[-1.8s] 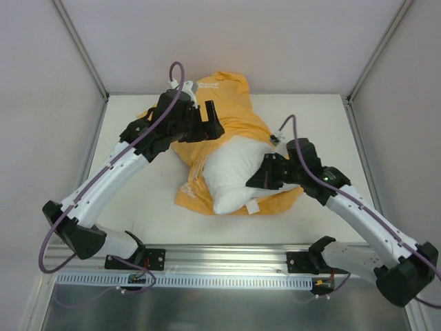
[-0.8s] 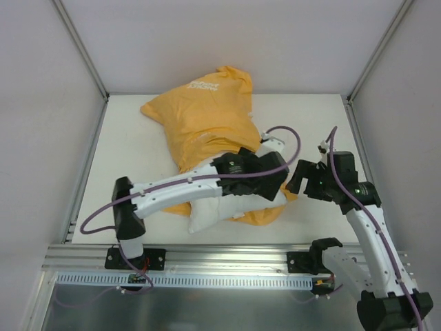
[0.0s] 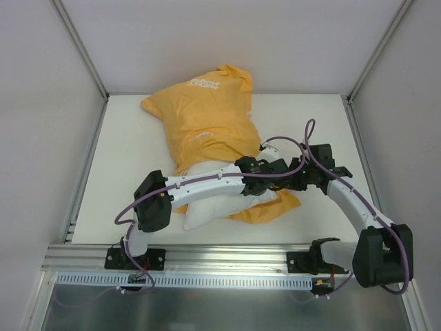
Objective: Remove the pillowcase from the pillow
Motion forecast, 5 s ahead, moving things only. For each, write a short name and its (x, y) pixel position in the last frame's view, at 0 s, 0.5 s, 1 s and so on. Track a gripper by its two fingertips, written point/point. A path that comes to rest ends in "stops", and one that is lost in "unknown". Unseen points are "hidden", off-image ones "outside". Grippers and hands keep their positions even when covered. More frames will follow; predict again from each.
orange pillowcase: (212, 135) (211, 133) (210, 133) (218, 138) (225, 141) (225, 141) (213, 162) (220, 172) (220, 174) (220, 174) (237, 167)
white pillow: (219, 159) (222, 165) (226, 171) (234, 175) (236, 177) (236, 177) (251, 173) (262, 173) (261, 175) (260, 176) (274, 169)
robot's left gripper: (244, 183)/(245, 183) (241, 174)/(242, 174) (255, 183)/(255, 183) (250, 165)/(271, 167) (189, 142)/(210, 133) (202, 146)/(203, 146) (183, 146)/(184, 145) (161, 165)/(181, 154) (145, 202)/(167, 189) (166, 206)/(167, 206) (158, 174)/(158, 174)
robot's right gripper: (278, 184)/(278, 184) (277, 158)/(277, 158) (268, 124)/(268, 124) (286, 122)/(303, 134) (274, 181)/(297, 183) (263, 204)/(265, 204) (310, 154)/(310, 154) (308, 146)/(324, 155) (304, 174)/(326, 185) (295, 198)/(311, 209) (326, 168)/(326, 168)

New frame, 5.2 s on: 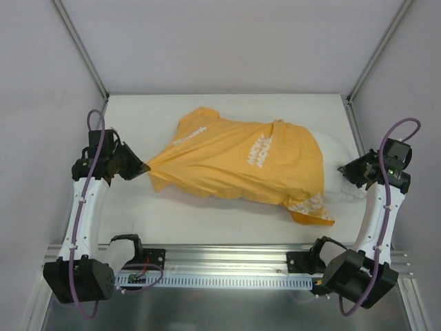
orange pillowcase: (247, 163) (232, 172) (231, 181) (231, 183) (231, 183) (230, 186) (227, 186) (222, 178) (223, 171) stops
white pillow: (281, 165) (273, 170) (277, 176) (277, 179) (277, 179) (278, 182) (277, 184) (274, 179) (271, 169) stops
robot's left gripper: (146, 168)/(147, 168) (126, 181)/(127, 180) (124, 185)/(138, 164) (150, 146)/(169, 131) (173, 145)/(192, 133) (168, 142)/(169, 142) (132, 142)/(132, 142) (120, 131)/(120, 130) (122, 129)/(140, 113) (166, 185)/(190, 182) (171, 202)/(196, 202)
robot's right gripper: (341, 170)/(341, 170) (335, 173)/(335, 173) (322, 162)/(335, 178) (317, 129)/(338, 144) (296, 146)/(306, 151) (306, 146)/(306, 146) (327, 153)/(327, 153) (342, 160)/(342, 160) (331, 137)/(349, 155) (328, 176)/(349, 193) (327, 183)/(347, 201)

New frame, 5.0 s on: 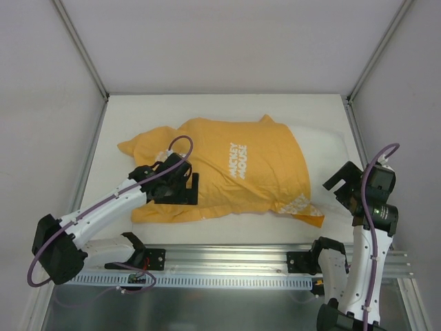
orange pillowcase: (223, 171) (220, 168) (215, 166) (205, 167) (195, 175) (198, 181) (199, 182) (202, 183) (226, 182) (212, 183) (211, 183)
white pillow: (271, 169) (269, 168) (268, 166) (270, 166) (267, 171) (267, 174) (267, 174) (272, 175) (320, 180) (287, 188) (286, 188)
robot's left gripper: (171, 201)/(196, 202) (184, 198)/(185, 198) (178, 185)/(179, 185) (145, 170)/(145, 170) (128, 173)/(128, 173) (131, 186)/(149, 170) (158, 155)/(180, 145) (185, 155)/(185, 154) (144, 137)/(145, 136) (156, 159)/(177, 147) (145, 138)/(167, 130)
robot's right gripper: (327, 183)/(347, 201) (319, 184)/(337, 202) (327, 173)/(327, 173) (342, 182)/(342, 182) (340, 182)/(340, 182) (334, 152)/(350, 172) (293, 139)/(316, 149) (300, 149)/(300, 149) (333, 150)/(333, 150) (322, 163)/(322, 163) (321, 167)/(321, 167)

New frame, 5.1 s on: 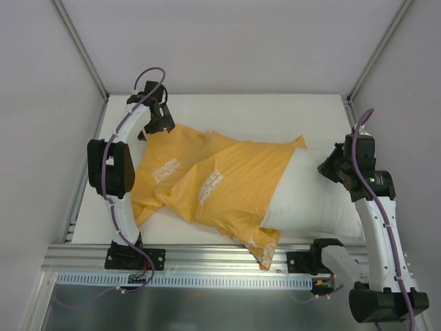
orange pillowcase: (211, 183) (205, 185) (200, 187) (201, 194) (202, 197) (202, 197) (203, 198) (199, 199) (173, 182) (151, 177) (154, 176)
white pillow: (286, 188) (285, 191) (283, 193) (281, 196) (280, 197) (279, 197) (279, 197) (280, 196) (295, 185) (333, 196) (310, 183)
robot's left gripper: (146, 139)/(168, 132) (158, 141)/(158, 140) (108, 142)/(108, 141) (92, 159)/(92, 158) (134, 147)/(158, 136) (175, 147)/(196, 136) (186, 164)/(196, 155) (175, 154)/(176, 154) (123, 141)/(124, 140) (102, 134)/(103, 134) (123, 121)/(124, 120)
robot's right gripper: (321, 167)/(321, 167) (319, 171)/(319, 171) (322, 171)/(322, 171) (329, 174)/(329, 174) (324, 173)/(324, 173) (323, 172)/(323, 172) (322, 172)/(322, 172) (322, 172)/(322, 172) (335, 170)/(335, 170) (364, 170)/(364, 170) (341, 167)/(341, 167)

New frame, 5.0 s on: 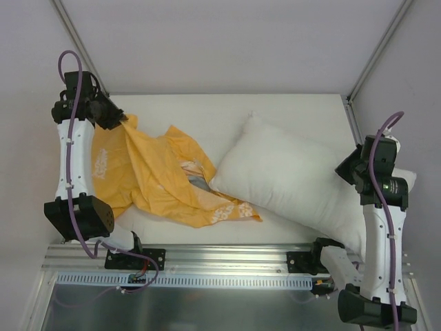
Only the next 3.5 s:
orange pillowcase: (154, 176) (154, 177) (153, 175) (149, 174) (141, 170) (137, 169) stops
white pillow: (309, 183) (302, 181) (302, 181) (304, 179) (300, 171) (290, 160) (285, 159) (284, 163)
robot's left gripper: (123, 121)/(126, 118) (139, 140)/(165, 132) (169, 205)/(195, 206) (175, 208)/(175, 208) (132, 155)/(132, 155) (115, 156)/(135, 139) (110, 155)/(133, 139) (133, 165)/(158, 155)
robot's right gripper: (341, 167)/(341, 167) (320, 161)/(344, 173) (281, 175)/(307, 173) (288, 177)/(288, 177) (293, 157)/(293, 157) (287, 136)/(287, 136) (275, 130)/(300, 134) (310, 152)/(338, 158)

